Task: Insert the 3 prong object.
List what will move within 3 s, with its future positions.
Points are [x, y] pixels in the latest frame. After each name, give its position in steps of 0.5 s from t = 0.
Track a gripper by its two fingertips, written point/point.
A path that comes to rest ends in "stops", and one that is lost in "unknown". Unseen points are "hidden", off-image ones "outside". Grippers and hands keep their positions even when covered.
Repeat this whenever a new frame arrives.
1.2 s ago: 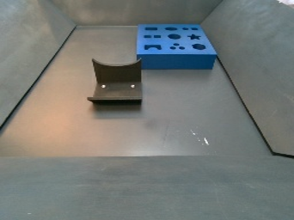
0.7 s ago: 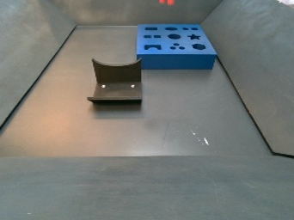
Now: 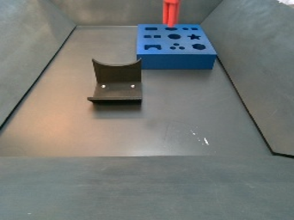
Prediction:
red three-prong peg: [171, 6] [174, 14] [178, 22] [180, 28] [180, 31] [177, 40] [178, 44]
robot gripper: outside outside outside [184, 28]/[178, 21] [182, 31]/[179, 24] [179, 42]/[177, 34] [179, 45]/[177, 38]

